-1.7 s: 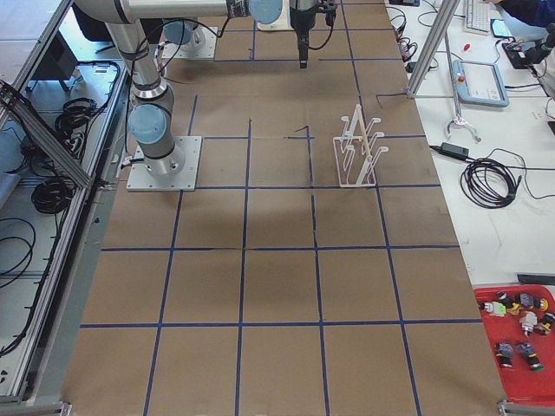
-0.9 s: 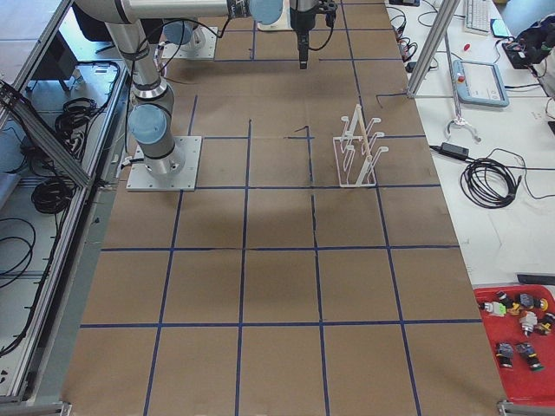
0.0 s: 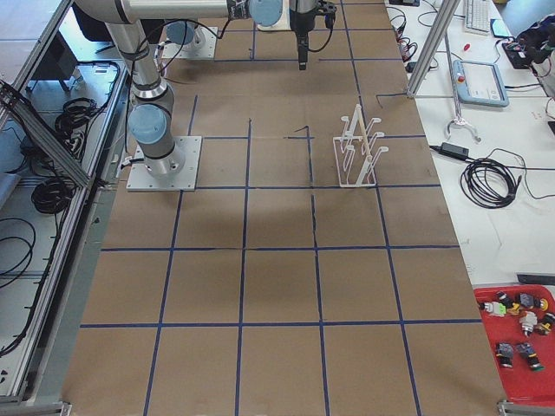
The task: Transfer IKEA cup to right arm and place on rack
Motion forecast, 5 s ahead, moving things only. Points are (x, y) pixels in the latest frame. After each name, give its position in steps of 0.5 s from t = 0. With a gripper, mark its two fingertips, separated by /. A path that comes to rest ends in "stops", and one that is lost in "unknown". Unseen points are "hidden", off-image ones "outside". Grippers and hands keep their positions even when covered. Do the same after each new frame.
robot's left gripper: outside outside outside outside/(293, 1) (293, 6)/(293, 15) (289, 12)/(289, 22) (288, 12)/(288, 22) (289, 16)/(289, 18) (296, 8)/(296, 8) outside outside
robot's right gripper: (302, 52)/(302, 69) (302, 53)/(302, 69) (302, 53)/(302, 69) (302, 53)/(302, 69) (302, 53)/(303, 69) (302, 53)/(303, 69) (302, 53)/(303, 69) (302, 53)/(302, 69) (303, 52)/(303, 69) (305, 51)/(305, 67) (319, 48)/(316, 68)

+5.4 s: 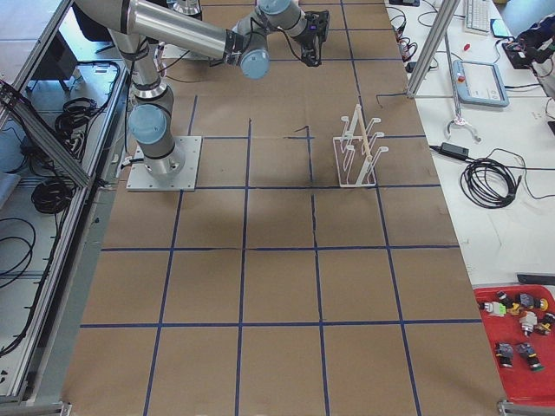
light blue cup: hidden hidden hidden (326, 11) (322, 16) (318, 20) stops
robot's left gripper: outside outside outside (313, 11)/(313, 11) (308, 17)/(308, 17) stops
robot's right gripper: (323, 41)/(319, 64) (326, 26)/(318, 52) (328, 23)/(317, 46) (329, 22)/(321, 45) (330, 29)/(320, 51) (326, 28)/(314, 47) (325, 23)/(313, 42) (328, 19)/(316, 37) (330, 16)/(318, 35) stops

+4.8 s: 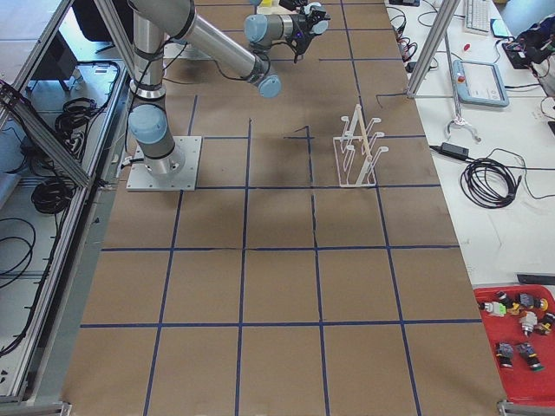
light blue cup: (317, 20) (317, 20) (318, 20) (322, 21) (339, 37) (357, 60) (371, 80) (382, 98) (379, 111) (377, 120) (376, 127)
robot's left gripper: (306, 16)/(306, 16) (308, 14)/(306, 14) (314, 9)/(299, 13) outside/(303, 4) outside outside/(336, 3) outside/(328, 0) outside outside outside outside
robot's right gripper: (329, 19)/(321, 32) (329, 19)/(321, 33) (329, 19)/(321, 33) (339, 21)/(332, 36) (356, 35)/(351, 53) (367, 55)/(368, 73) (387, 72)/(390, 85) (395, 90)/(398, 103) (390, 100)/(393, 113) (389, 98)/(392, 114) (388, 93)/(392, 113)

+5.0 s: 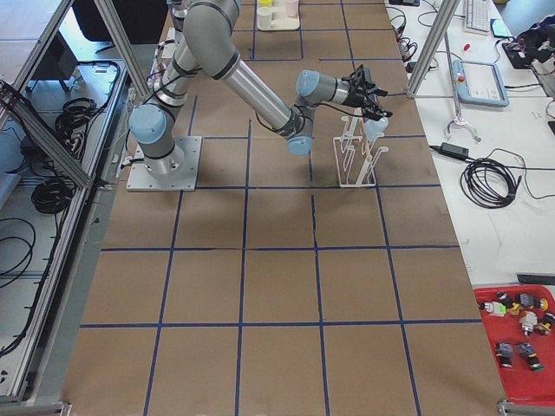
robot's left gripper: outside outside (265, 3)/(265, 12) (265, 12)/(264, 21) (266, 13)/(265, 22) (266, 17)/(265, 20) (271, 9)/(271, 9) outside outside outside outside
robot's right gripper: (388, 94)/(392, 113) (388, 79)/(393, 99) (379, 48)/(383, 71) (359, 20)/(361, 49) (347, 7)/(346, 37) (345, 9)/(339, 35) (344, 12)/(337, 38) (344, 13)/(337, 38) (342, 11)/(335, 36) (338, 8)/(330, 32) (333, 11)/(325, 34)

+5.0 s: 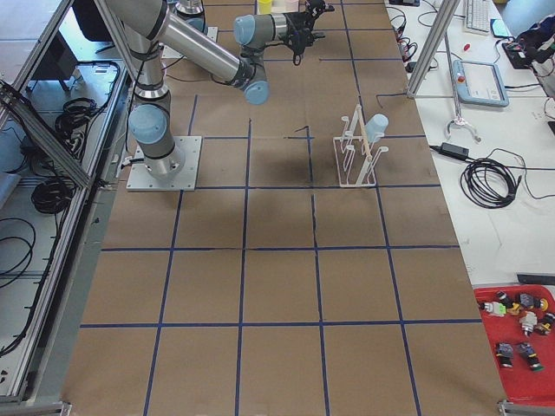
cream white cup: hidden hidden hidden (337, 9) (330, 14) stops
robot's left gripper: outside outside (335, 3)/(335, 4) (325, 12)/(324, 12) (319, 16)/(318, 16) stops
robot's right gripper: (334, 10)/(325, 33) (333, 13)/(324, 36) (336, 16)/(326, 38) (339, 20)/(329, 42) (341, 21)/(330, 42) (342, 21)/(331, 42) (343, 20)/(331, 40) (343, 18)/(331, 37) (342, 15)/(330, 35) stops

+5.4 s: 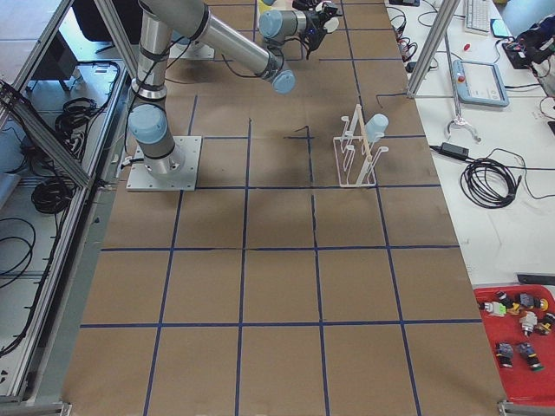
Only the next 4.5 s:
cream white cup: (327, 16) (327, 16) (326, 16) (326, 16) (331, 18) (342, 29) (358, 50) (371, 72) (382, 95) (392, 117)
robot's left gripper: (318, 17)/(318, 17) (318, 16)/(318, 16) (319, 16)/(317, 16) (326, 12)/(310, 15) outside outside outside outside outside outside
robot's right gripper: (340, 15)/(331, 31) (340, 16)/(332, 29) (340, 15)/(332, 28) (340, 15)/(332, 28) (343, 17)/(335, 29) (358, 26)/(352, 40) (373, 44)/(370, 61) (380, 63)/(382, 79) (388, 91)/(392, 104) (403, 109)/(407, 121)

